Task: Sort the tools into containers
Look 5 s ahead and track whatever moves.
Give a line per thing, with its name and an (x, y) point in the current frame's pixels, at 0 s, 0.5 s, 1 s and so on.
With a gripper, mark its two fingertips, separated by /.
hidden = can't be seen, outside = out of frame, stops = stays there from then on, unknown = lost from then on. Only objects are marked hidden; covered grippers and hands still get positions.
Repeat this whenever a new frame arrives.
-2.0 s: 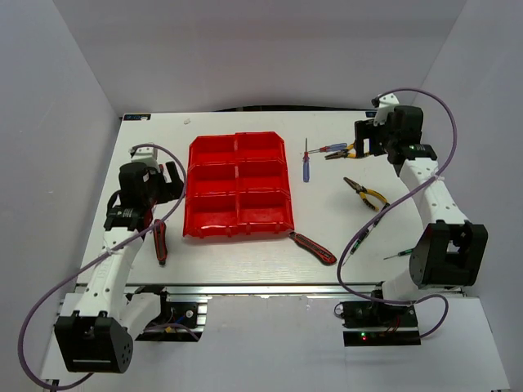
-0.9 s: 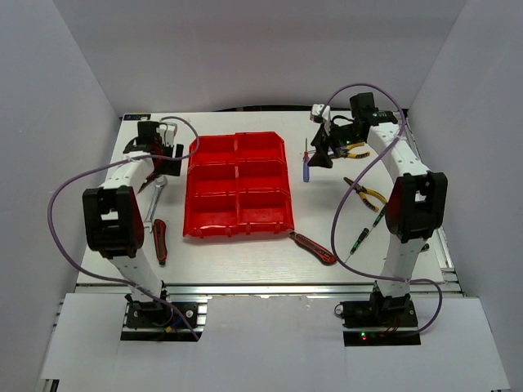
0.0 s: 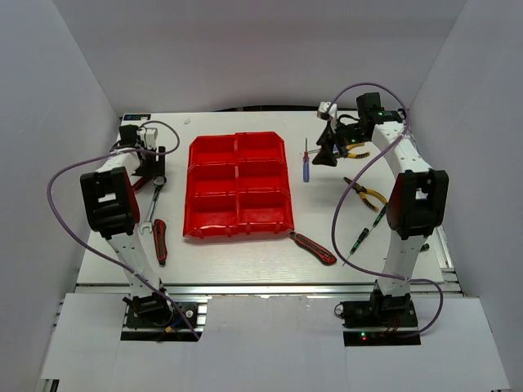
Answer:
slim red and black utility knife: (146, 180) (145, 174) (145, 174) (164, 162) (184, 150) (204, 138) (211, 146) (215, 153) (211, 155) stops
robot's left gripper: (143, 174)/(163, 175) (141, 176)/(153, 175) (144, 177)/(149, 176) (154, 170)/(158, 168) (189, 134)/(192, 132) (213, 138)/(214, 134) (217, 148)/(218, 142) (219, 155)/(221, 144) (205, 142)/(212, 121) (158, 148)/(170, 131) (151, 171)/(166, 153)
robot's right gripper: (312, 162)/(317, 144) (313, 161)/(318, 143) (314, 162)/(319, 144) (313, 163)/(318, 145) (314, 164)/(319, 146) (313, 166)/(318, 149) (313, 167)/(318, 150) (313, 169)/(317, 151) (305, 214)/(303, 194) (304, 244)/(311, 222) (309, 252)/(318, 233)

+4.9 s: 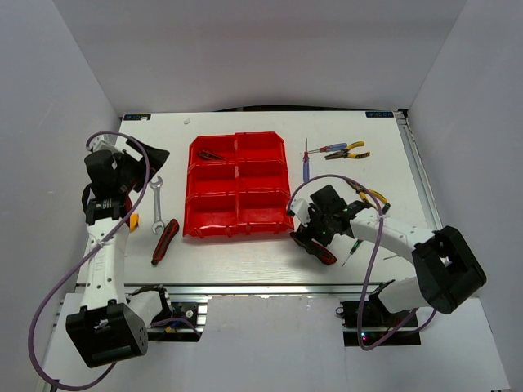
red and black utility knife: (314, 248) (314, 248) (302, 243) (248, 172) (220, 143) (210, 134) (209, 150) (211, 158) stops
robot's left gripper: (151, 169)/(166, 152) (151, 173)/(166, 155) (152, 175)/(167, 158) (150, 177)/(168, 161) (149, 188)/(169, 173) (148, 201)/(169, 185) (151, 222)/(172, 204) (160, 237)/(183, 225) (161, 231)/(184, 224) (159, 228)/(181, 224) (160, 233)/(179, 232)
robot's right gripper: (308, 251)/(318, 231) (311, 251)/(314, 243) (308, 257)/(304, 247) (236, 159)/(235, 148) (215, 145)/(217, 136) (208, 137)/(212, 129) (208, 154)/(216, 135) (242, 133)/(247, 111) (271, 149)/(276, 131) (278, 153)/(283, 135) (283, 154)/(287, 137)

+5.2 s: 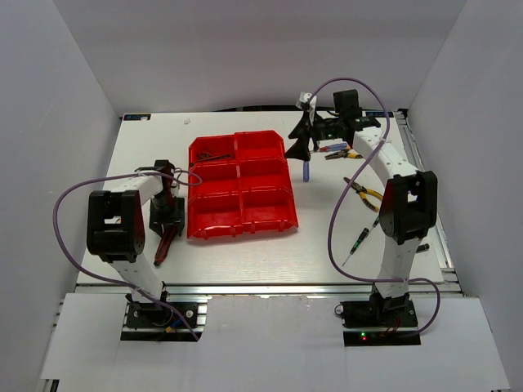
red and black utility knife: (165, 243) (168, 241) (168, 197) (188, 147) (216, 138) (219, 145) stops
robot's left gripper: (162, 235)/(179, 234) (162, 235)/(175, 234) (158, 194)/(170, 191) (181, 136)/(193, 136) (215, 129)/(225, 134) (210, 142)/(228, 152) (206, 122)/(229, 131) (166, 159)/(192, 153) (163, 174)/(186, 165) (160, 178)/(182, 167) (160, 180)/(182, 169)
robot's right gripper: (284, 155)/(289, 137) (287, 155)/(292, 137) (287, 156)/(292, 139) (288, 157)/(293, 140) (292, 158)/(297, 140) (296, 161)/(302, 144) (301, 163)/(307, 146) (326, 180)/(338, 164) (362, 199)/(375, 182) (374, 201)/(383, 189) (374, 195)/(375, 194)

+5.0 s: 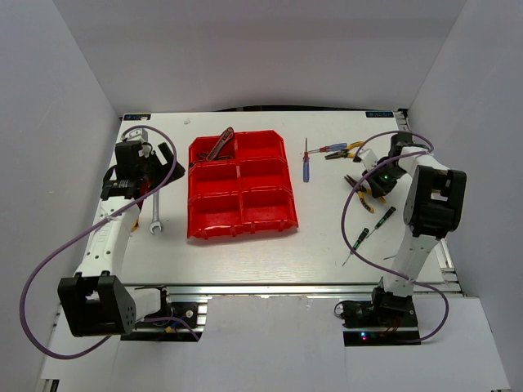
yellow and black pliers: (364, 193) (335, 161) (247, 154) (230, 171) (224, 175) (220, 179) (216, 179) stops
robot's left gripper: (160, 180)/(182, 169) (159, 181)/(182, 170) (156, 183)/(179, 172) (153, 196)/(177, 184) (152, 201)/(176, 189) (153, 199)/(177, 187) (158, 195)/(180, 181) (162, 193)/(184, 179) stops
robot's right gripper: (374, 195)/(375, 194) (344, 162)/(345, 160) (258, 143)/(257, 141) (238, 163)/(238, 160) (235, 167)/(234, 162) (236, 172)/(235, 161) (314, 134)/(321, 127) (352, 153)/(358, 146) (354, 162)/(358, 154) (353, 164)/(354, 161) (350, 170)/(354, 157)

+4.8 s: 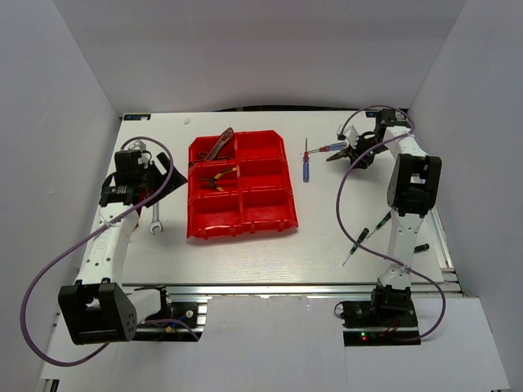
yellow and black pliers: (348, 152) (348, 152) (348, 152) (346, 160) (344, 169) (304, 171) (241, 172) (219, 176) stops
robot's left gripper: (164, 194)/(185, 180) (164, 194)/(185, 180) (165, 195)/(186, 181) (166, 195)/(186, 181) (166, 194)/(186, 180) (164, 194)/(185, 180) (156, 192)/(178, 178) (151, 199)/(174, 185) (155, 201)/(178, 188) (152, 201)/(174, 192) (149, 204)/(172, 198)
robot's right gripper: (352, 168)/(354, 162) (352, 159)/(356, 145) (352, 160)/(355, 148) (354, 165)/(355, 161) (354, 178)/(355, 176) (323, 173)/(323, 171) (246, 179)/(246, 176) (233, 178)/(234, 173) (229, 176)/(231, 161) (289, 151)/(290, 138) (315, 159)/(319, 147)

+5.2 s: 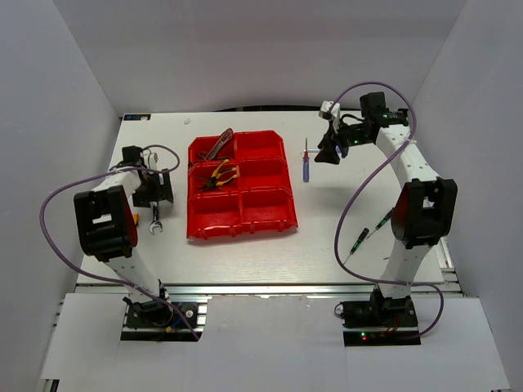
silver wrench: (156, 205) (156, 205) (156, 205) (157, 205) (158, 206) (159, 209) (168, 194) (178, 179) (210, 175) (226, 189) (224, 200)
robot's left gripper: (150, 205)/(171, 201) (148, 199)/(164, 197) (148, 201)/(163, 199) (153, 202)/(161, 200) (156, 202)/(161, 201) (157, 207)/(162, 206) (160, 201)/(164, 200) (179, 174)/(183, 174) (213, 171)/(217, 173) (227, 186)/(230, 189) (227, 199)/(229, 202)

